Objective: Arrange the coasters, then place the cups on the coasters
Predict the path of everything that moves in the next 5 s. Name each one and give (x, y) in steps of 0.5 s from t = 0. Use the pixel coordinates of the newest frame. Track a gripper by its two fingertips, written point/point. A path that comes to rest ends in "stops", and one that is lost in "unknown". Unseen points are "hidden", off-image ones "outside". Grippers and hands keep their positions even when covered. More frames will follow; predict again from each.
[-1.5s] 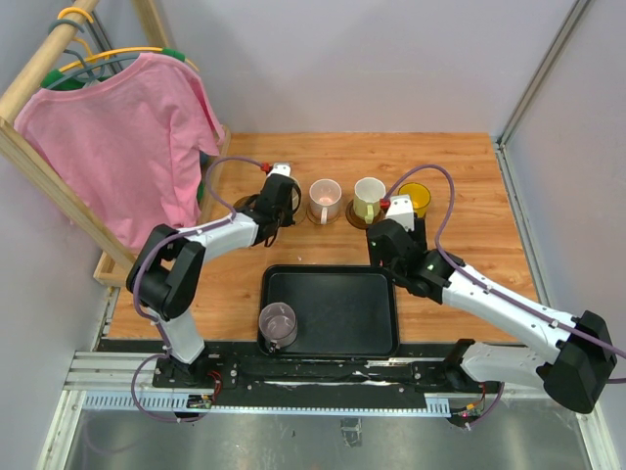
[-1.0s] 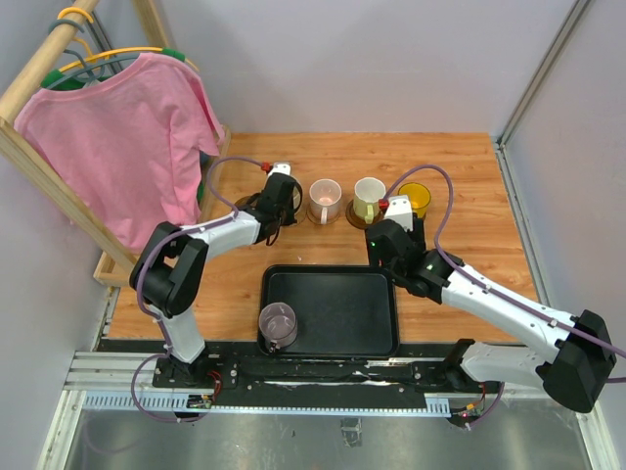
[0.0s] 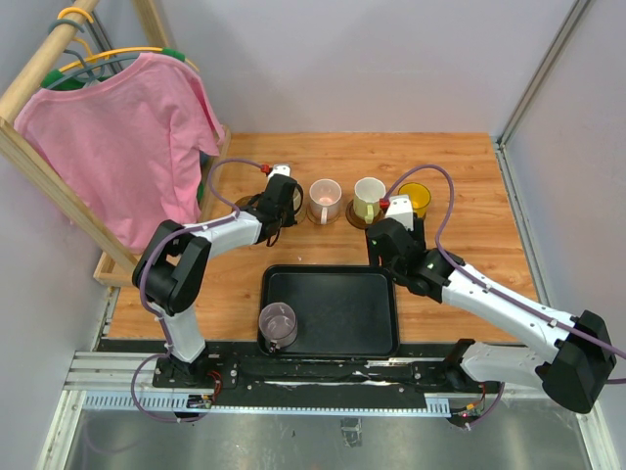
translucent purple mug: (278, 325) (278, 325) (278, 325) (278, 325) (278, 325) (278, 325) (278, 325) (278, 325) (279, 321) (284, 311) (289, 297)
robot's left gripper: (284, 214)/(288, 214) (283, 215)/(287, 214) (282, 217)/(286, 217) (283, 217)/(287, 217) (274, 217)/(296, 217) (259, 213)/(286, 211) (254, 265)/(283, 264) (248, 301)/(273, 300) (260, 314)/(271, 313) (270, 297)/(281, 297) (274, 267)/(297, 269)

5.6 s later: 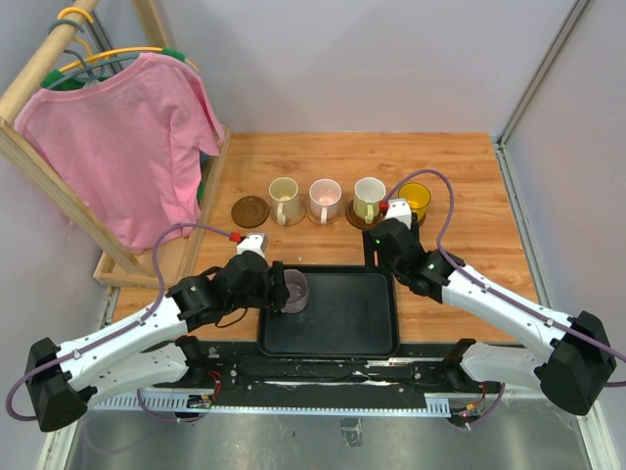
translucent purple mug: (291, 292) (291, 292) (292, 290) (292, 285) (288, 277) (285, 271) (269, 243) (240, 213) (239, 197) (244, 194) (245, 196)
robot's left gripper: (261, 291)/(288, 292) (264, 306)/(289, 309) (269, 304)/(287, 306) (276, 302)/(288, 304) (283, 298)/(287, 299) (279, 292)/(283, 293) (266, 267)/(271, 267) (236, 237)/(241, 237) (239, 214)/(243, 213) (247, 210)/(251, 209) (244, 216)/(248, 215)
robot's right gripper: (370, 254)/(399, 250) (369, 255)/(398, 251) (369, 255)/(398, 251) (369, 256)/(398, 252) (369, 256)/(398, 252) (369, 257)/(398, 253) (375, 261)/(403, 256) (387, 257)/(416, 254) stops

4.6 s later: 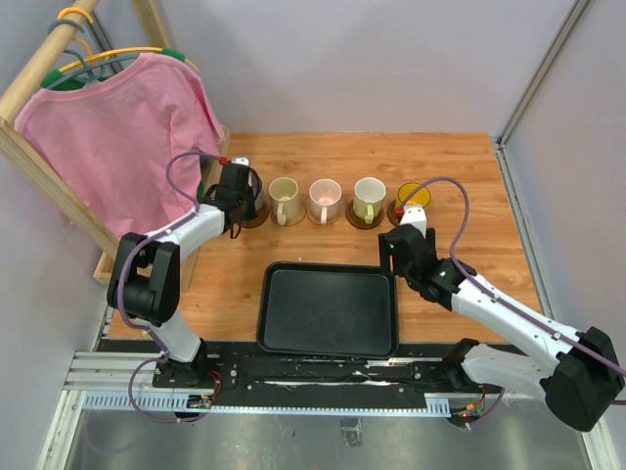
robot's left gripper: (246, 211)/(250, 211) (243, 216)/(247, 215) (244, 217)/(249, 216) (244, 219)/(248, 219) (245, 220)/(249, 219) (239, 220)/(255, 218) (231, 217)/(257, 214) (225, 221)/(252, 218) (221, 224)/(248, 221) stops
robot's right gripper: (388, 257)/(417, 254) (387, 258)/(416, 254) (387, 258)/(416, 255) (385, 258)/(413, 255) (384, 259)/(413, 255) (384, 259)/(413, 255) (384, 259)/(412, 255) (383, 259)/(412, 256) (383, 259)/(411, 256) (383, 260)/(411, 256) (382, 261)/(403, 258)

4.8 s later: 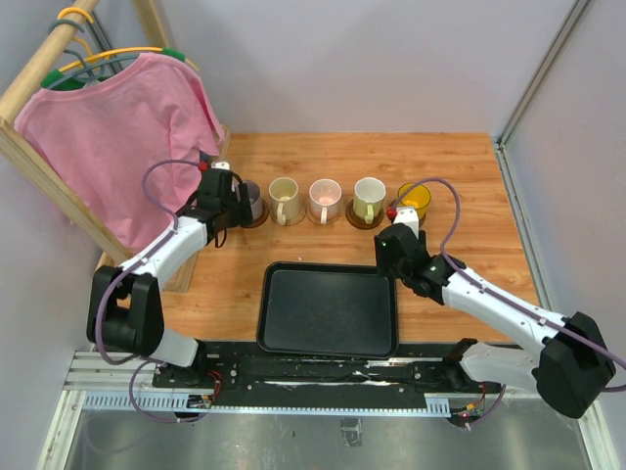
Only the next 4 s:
robot's left gripper: (219, 220)/(247, 215) (240, 243)/(266, 240) (264, 243)/(289, 242) (267, 249)/(293, 249) (267, 255)/(293, 256) (261, 251)/(288, 251) (217, 218)/(251, 209) (176, 217)/(213, 203) (173, 218)/(210, 203)
robot's right gripper: (384, 261)/(408, 258) (374, 261)/(389, 258) (383, 263)/(399, 262) (392, 261)/(413, 261) (394, 260)/(415, 260) (401, 256)/(429, 257) (448, 241)/(488, 255) (463, 245)/(505, 259) (464, 245)/(506, 260)

